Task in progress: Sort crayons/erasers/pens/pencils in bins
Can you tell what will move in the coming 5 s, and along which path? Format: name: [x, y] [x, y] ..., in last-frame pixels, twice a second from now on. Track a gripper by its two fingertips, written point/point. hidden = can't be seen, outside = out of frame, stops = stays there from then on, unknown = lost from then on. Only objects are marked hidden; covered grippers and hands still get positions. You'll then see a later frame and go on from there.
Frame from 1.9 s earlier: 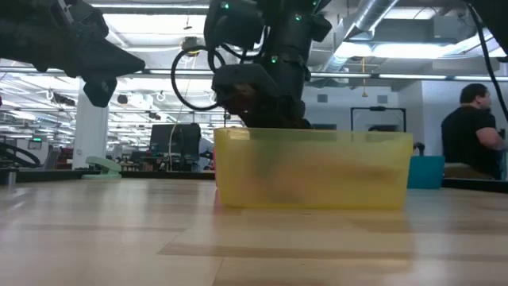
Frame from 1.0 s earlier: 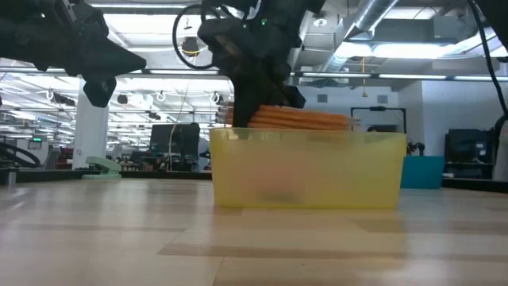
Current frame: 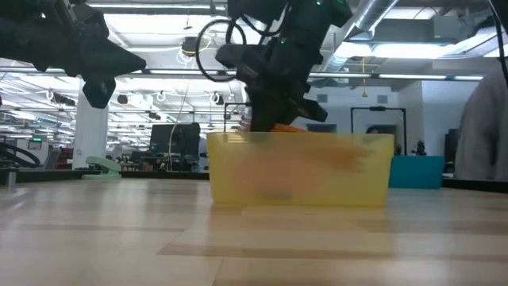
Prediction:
bundle of orange pencils: [300, 145] [298, 118] [286, 131] [302, 138] [317, 148] [344, 131] [341, 142] [348, 152] [355, 162] [360, 168] [360, 167]
robot's right gripper: [251, 148]/[253, 149] [253, 123]/[254, 124] [239, 126]/[240, 127] [257, 130]/[259, 131] [271, 138]/[273, 139] [306, 130]/[307, 130] [324, 135]/[326, 136] [329, 137]/[331, 138] [338, 143]/[348, 145] [338, 146]/[365, 151] [352, 117]/[385, 117]

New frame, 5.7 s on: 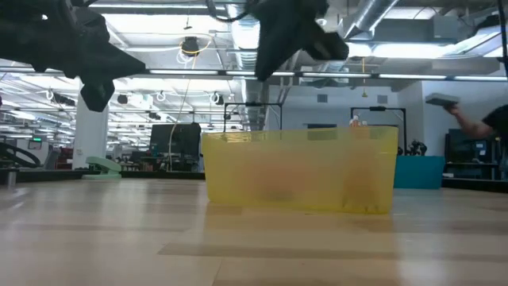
dark purple crayon: [275, 195] [275, 195] [275, 195] [274, 191] [273, 188] [268, 143] [281, 84] [326, 83] hidden hidden hidden
robot's left gripper: [145, 67]/[145, 67] [140, 71]/[140, 71] [139, 71]/[139, 71] [137, 72]/[137, 72] [138, 72]/[138, 72] [138, 72]/[138, 72] [142, 65]/[142, 65] [145, 65]/[145, 65] [147, 71]/[147, 71] [147, 77]/[147, 77] [145, 90]/[145, 90]
robot's right gripper: [258, 72]/[260, 74] [246, 137]/[270, 147] [258, 190]/[289, 193] [264, 201]/[285, 202] [267, 192]/[275, 192] [257, 147]/[265, 148] [278, 86]/[283, 88] [321, 84]/[323, 84] [379, 133]/[383, 132] [392, 167]/[396, 166] [388, 154]/[400, 153]

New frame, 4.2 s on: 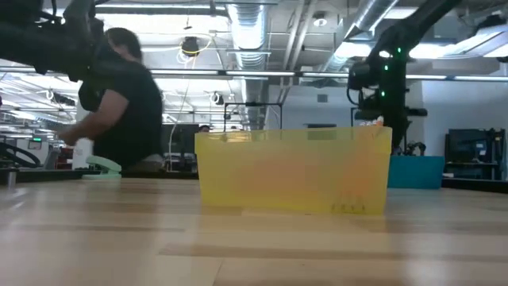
bundle of orange pencils: [359, 166] [359, 166] [359, 166] [359, 166] [359, 166] [359, 166] [340, 165] [320, 164] [305, 173] [301, 180] [302, 181]
robot's left gripper: [147, 75]/[147, 75] [147, 80]/[147, 80] [146, 94]/[146, 94] [147, 92]/[147, 92] [147, 89]/[147, 89] [146, 89]/[146, 89] [146, 91]/[146, 91] [146, 91]/[146, 91] [146, 91]/[146, 91] [146, 92]/[146, 92] [144, 107]/[144, 107]
robot's right gripper: [386, 149]/[390, 148] [390, 169]/[398, 168] [380, 133]/[385, 133] [372, 66]/[374, 68] [375, 89]/[414, 110] [330, 124]/[369, 146] [311, 127]/[328, 138] [291, 126]/[296, 130] [267, 117]/[272, 121] [262, 114]/[270, 122] [275, 102]/[276, 103]

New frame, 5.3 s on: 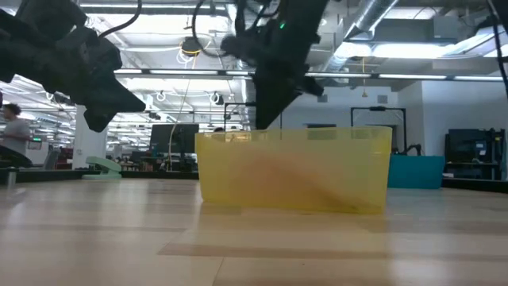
translucent yellow bin: [294, 169] [294, 169] [294, 169] [291, 168] [283, 168] stops
robot's left gripper: [145, 107]/[145, 107] [145, 108]/[145, 108] [144, 108]/[144, 108] [145, 107]/[145, 107] [144, 108]/[144, 108] [142, 111]/[142, 111] [144, 91]/[144, 91] [149, 76]/[149, 76] [137, 74]/[137, 74] [138, 84]/[138, 84] [138, 85]/[138, 85]
robot's right gripper: [259, 127]/[260, 127] [235, 135]/[235, 135] [244, 117]/[244, 117] [255, 156]/[255, 156] [237, 105]/[238, 105] [291, 121]/[291, 121] [318, 59]/[318, 59] [367, 61]/[367, 61] [396, 66]/[396, 66] [390, 78]/[389, 78] [390, 81]/[389, 82]

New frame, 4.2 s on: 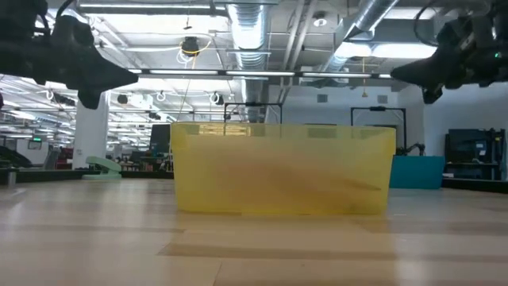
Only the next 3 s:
robot's right gripper: [393, 68]/[393, 68] [390, 79]/[389, 80] stops

